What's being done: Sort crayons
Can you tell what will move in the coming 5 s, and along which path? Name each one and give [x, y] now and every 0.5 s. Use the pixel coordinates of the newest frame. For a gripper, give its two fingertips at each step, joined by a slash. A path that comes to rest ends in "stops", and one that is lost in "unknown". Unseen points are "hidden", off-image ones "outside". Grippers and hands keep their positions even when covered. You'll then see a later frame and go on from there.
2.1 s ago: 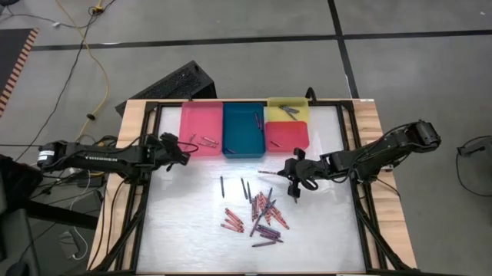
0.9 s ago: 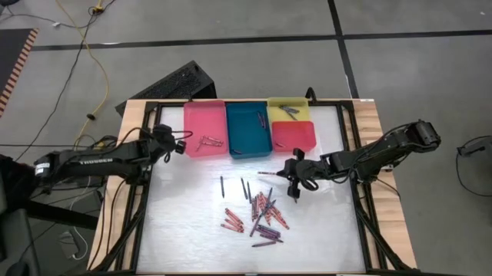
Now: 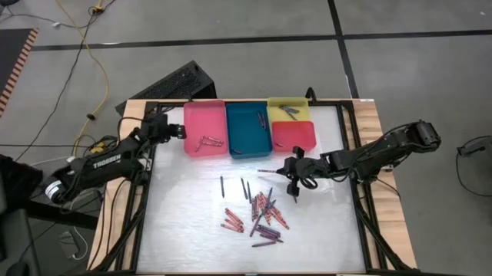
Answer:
pink crayon: [268, 171] [268, 172] [268, 172] [264, 174] [258, 173] [251, 164] [218, 146] stops
robot's left gripper: [179, 125]/[179, 125] [185, 125]/[185, 125] [189, 123]/[189, 123] [190, 124]/[190, 124] [189, 121]/[189, 121] [189, 105]/[189, 105] [188, 114]/[188, 114] [175, 125]/[175, 125] [182, 137]/[182, 137] [189, 145]/[189, 145] [190, 149]/[190, 149]
robot's right gripper: [277, 173]/[277, 173] [276, 173]/[276, 173] [277, 173]/[277, 173] [275, 174]/[275, 174] [268, 174]/[268, 174] [259, 165]/[259, 165] [224, 150]/[224, 150] [222, 141]/[222, 140] [231, 153]/[231, 148] [286, 154]/[288, 151] [270, 159]/[271, 156]

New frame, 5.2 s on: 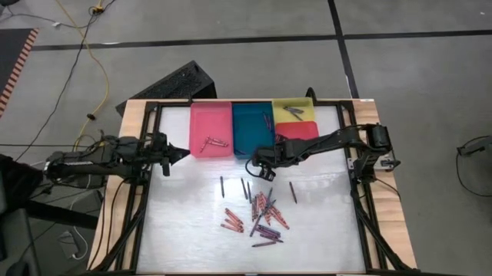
purple crayon: [293, 192] [293, 192] [293, 192] hidden hidden hidden hidden hidden [268, 181] hidden hidden
robot's left gripper: [190, 151]/[190, 151] [193, 155]/[193, 155] [199, 168]/[199, 168] [201, 175]/[201, 175] stops
robot's right gripper: [266, 158]/[267, 155] [260, 157]/[261, 154] [250, 173]/[250, 170] [288, 192]/[290, 189] [295, 195]/[302, 187] [292, 197]/[301, 191] [293, 194]/[297, 191] [295, 193]/[295, 192] [274, 187]/[274, 186] [249, 147]/[249, 147] [255, 124]/[255, 124]

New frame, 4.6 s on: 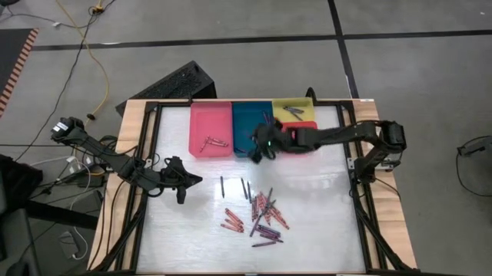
robot's right gripper: [251, 138]/[251, 138] [254, 128]/[254, 128] [256, 131]/[257, 131] [258, 134]/[258, 133] [252, 135]/[254, 131] [247, 181]/[248, 176] [230, 204]/[231, 198] [231, 213]/[231, 208] stops

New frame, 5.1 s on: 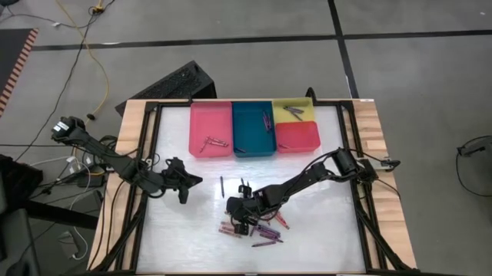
red crayon: [234, 216] hidden hidden hidden hidden hidden hidden hidden hidden hidden [298, 133]
red crayon: [232, 225] [233, 220] stops
robot's left gripper: [203, 179]/[203, 179] [203, 179]/[203, 179] [204, 180]/[204, 180] [204, 180]/[204, 180] [204, 180]/[204, 180] [204, 180]/[204, 180] [204, 180]/[204, 180] [206, 183]/[206, 183] [219, 191]/[219, 201] [220, 196]/[217, 208] [222, 188]/[217, 198]
robot's right gripper: [233, 214]/[234, 209] [234, 206]/[234, 206] [252, 164]/[252, 164] [294, 130]/[294, 130] [297, 131]/[297, 131] [289, 129]/[289, 129] [288, 136]/[289, 134] [283, 132]/[285, 129] [283, 143]/[284, 139] [278, 168]/[279, 164] [275, 180]/[275, 176]

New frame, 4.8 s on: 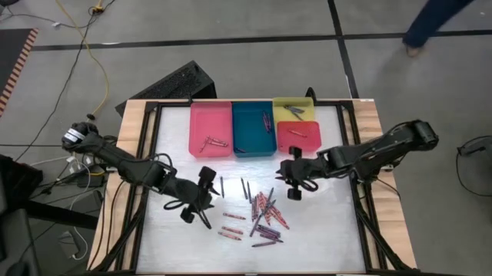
dark gray crayon: [222, 186] [222, 186] [222, 186] hidden hidden hidden hidden hidden [238, 175] stops
robot's left gripper: [220, 194]/[215, 204] [225, 181]/[219, 191] [227, 184]/[220, 192] [224, 184]/[217, 190] [222, 188]/[221, 188] [232, 183]/[232, 183] [238, 171]/[238, 171] stops
robot's right gripper: [276, 179]/[276, 174] [274, 183]/[274, 178] [273, 185]/[273, 181] [273, 185]/[273, 181] [272, 186]/[273, 182] [267, 188]/[267, 183] [265, 195]/[266, 190] [256, 188]/[256, 182] [249, 185]/[251, 172] [242, 183]/[244, 168] [241, 182]/[243, 166]

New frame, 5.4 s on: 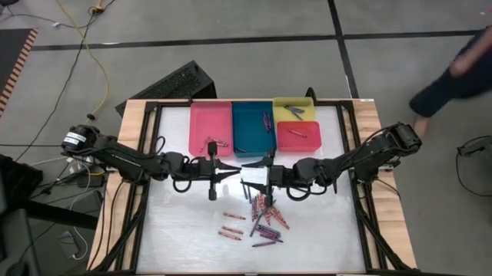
dark gray crayon: [240, 171] [240, 171] [240, 171] [241, 171] [246, 159] [266, 133] hidden hidden hidden hidden hidden
robot's left gripper: [240, 169]/[240, 170] [240, 169]/[240, 170] [240, 169]/[240, 170] [240, 169]/[240, 170] [239, 163]/[240, 167] [234, 157]/[237, 165] [233, 159]/[236, 166] [233, 160]/[236, 167] [233, 161]/[236, 169] [234, 181]/[233, 189] [238, 180]/[236, 188]
robot's right gripper: [241, 181]/[243, 166] [241, 178]/[242, 163] [237, 175]/[239, 161] [238, 170]/[238, 169] [241, 160]/[241, 160] [267, 121]/[267, 121] [284, 107]/[284, 107] [292, 107]/[292, 107] [291, 110]/[294, 108] [282, 102]/[288, 98] [280, 111]/[284, 105]

